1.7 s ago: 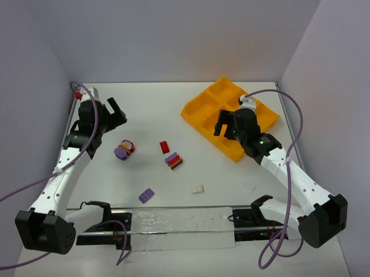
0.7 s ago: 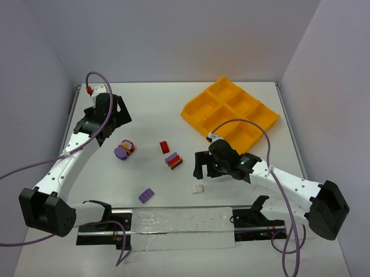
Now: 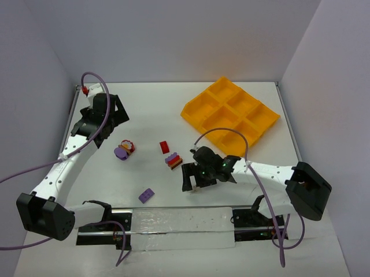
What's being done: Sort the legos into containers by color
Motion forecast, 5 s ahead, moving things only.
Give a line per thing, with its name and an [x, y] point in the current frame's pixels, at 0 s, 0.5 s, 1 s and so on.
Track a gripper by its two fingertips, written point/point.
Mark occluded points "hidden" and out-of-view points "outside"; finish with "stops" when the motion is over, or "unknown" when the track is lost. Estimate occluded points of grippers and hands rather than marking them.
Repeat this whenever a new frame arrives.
white lego brick: [195, 189] [190, 191] [185, 194] [180, 192] [176, 188] [180, 187] [182, 185] hidden hidden hidden [238, 135]
robot's left gripper: [101, 123]/[121, 114] [101, 123]/[121, 115] [103, 124]/[123, 116] [105, 124]/[125, 116] [107, 122]/[126, 114] [108, 123]/[128, 115] [109, 123]/[129, 115] [110, 123]/[130, 115] [108, 121]/[128, 113] stops
robot's right gripper: [183, 190]/[199, 186] [165, 187]/[180, 181] [181, 195]/[198, 187] [183, 202]/[198, 190] [175, 191]/[189, 179] [176, 187]/[185, 180] [177, 189]/[188, 179] [184, 184]/[189, 180] [213, 135]/[220, 136] [241, 127]/[248, 129] [237, 126]/[249, 131]

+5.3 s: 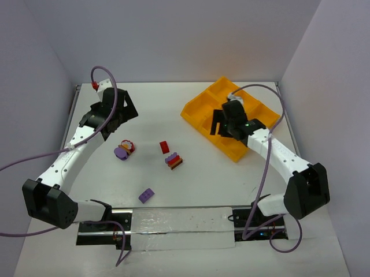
red rectangular lego brick: [164, 147] [164, 147] [164, 147] [164, 147] [165, 148] [167, 134] [202, 122] [220, 118] [219, 119] [213, 130] hidden
robot's left gripper: [112, 119]/[131, 111] [112, 126]/[131, 117] [112, 132]/[131, 123] [121, 139]/[140, 132] [117, 139]/[136, 132] [113, 136]/[133, 129] [113, 135]/[132, 128] [115, 132]/[134, 125] [115, 133]/[134, 125] [112, 136]/[132, 129] [108, 134]/[129, 129]
robot's right gripper: [213, 130]/[229, 132] [182, 152]/[198, 148] [164, 149]/[180, 143] [156, 149]/[172, 143] [159, 147]/[169, 144] [162, 142]/[167, 140] [202, 112]/[208, 113] [218, 115]/[224, 117] [217, 117]/[223, 118] [206, 119]/[220, 121] [167, 148]/[184, 145]

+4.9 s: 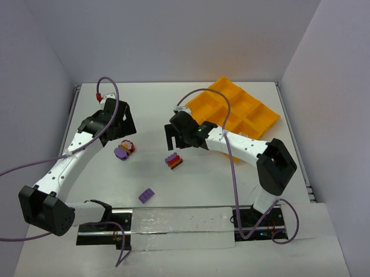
red scalloped lego with brown plate: [175, 162] [175, 162] [175, 162] [177, 155] [178, 153] [179, 154] [179, 154] [179, 155] stops
robot's left gripper: [109, 136]/[129, 130] [108, 133]/[129, 127] [111, 134]/[131, 128] [115, 135]/[135, 130] [129, 137]/[148, 131] [135, 139]/[152, 131] [137, 142]/[153, 132] [142, 139]/[157, 129] [146, 138]/[162, 129] [148, 153]/[161, 143] [148, 151]/[160, 140]
robot's right gripper: [170, 146]/[187, 142] [167, 165]/[182, 157] [170, 168]/[186, 161] [182, 163]/[199, 159] [177, 158]/[193, 154] [173, 157]/[189, 149] [172, 159]/[187, 152] [172, 160]/[184, 153] [173, 159]/[181, 155] [168, 161]/[181, 154] [169, 161]/[181, 155]

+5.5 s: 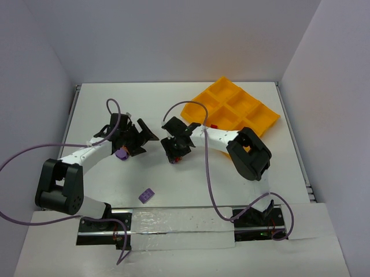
purple scalloped lego piece: [171, 158] [166, 154] [162, 151] [161, 153] [160, 154] [160, 154] [162, 150] [162, 143] stops
red scalloped lego with brown plate: [176, 156] [172, 152] [169, 150] [168, 151] [166, 151] [166, 151] [168, 146] [169, 139] stops
robot's left gripper: [146, 150]/[158, 139] [148, 154]/[157, 143] [154, 149]/[160, 139] [155, 151]/[160, 142] [156, 152]/[159, 145] [157, 150]/[159, 147] [159, 145]/[161, 142] [161, 136]/[162, 133] stops
robot's right gripper: [170, 161]/[180, 157] [167, 156]/[176, 152] [164, 156]/[173, 152] [162, 157]/[171, 153] [159, 156]/[168, 153] [156, 156]/[170, 152] [173, 142]/[184, 141] [170, 139]/[177, 139] [169, 137]/[173, 139] [169, 137]/[171, 138] [172, 137]/[174, 138]

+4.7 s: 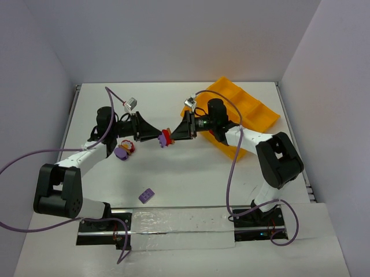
purple scalloped lego piece: [162, 141] [163, 142] [160, 142] [159, 145] [161, 147] [155, 153] [158, 150] stops
red scalloped lego with brown plate: [168, 137] [172, 139] [182, 150] [185, 152] [185, 152] [185, 152] [185, 152] [185, 152] [185, 152] hidden hidden
robot's left gripper: [160, 134]/[161, 132] [158, 135]/[159, 132] [157, 137]/[159, 135] [154, 140]/[156, 137] [154, 146]/[159, 143] [151, 149]/[157, 146] [150, 149]/[162, 142] [143, 140]/[156, 134] [139, 136]/[153, 130] [139, 136]/[152, 131] [139, 139]/[152, 133]
robot's right gripper: [170, 137]/[171, 138] [178, 137]/[178, 137] [182, 139]/[182, 139] [189, 138]/[195, 139] [189, 138]/[200, 139] [190, 138]/[203, 138] [189, 139]/[202, 139] [177, 148]/[191, 142] [186, 163]/[193, 151] [183, 159]/[187, 146] [182, 158]/[185, 146]

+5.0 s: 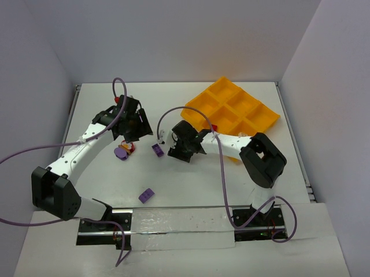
red scalloped lego with brown plate: hidden hidden [180, 147] [177, 140] [177, 134] [177, 132] stops
robot's left gripper: [139, 139]/[152, 133] [139, 139]/[152, 133] [129, 136]/[141, 129] [135, 134]/[147, 130] [148, 135]/[154, 131] [155, 131]/[158, 130] [162, 132]/[165, 130] [166, 129]/[168, 128] [168, 128]/[168, 127] [167, 127]/[168, 127] [163, 127]/[164, 126]
robot's right gripper: [182, 158]/[185, 146] [183, 154]/[185, 148] [179, 144]/[183, 139] [176, 139]/[180, 136] [176, 131]/[179, 130] [176, 128]/[178, 128] [176, 128]/[177, 128] [173, 130]/[175, 129] [172, 130]/[174, 130] [172, 129]/[174, 129] [178, 123]/[180, 124]

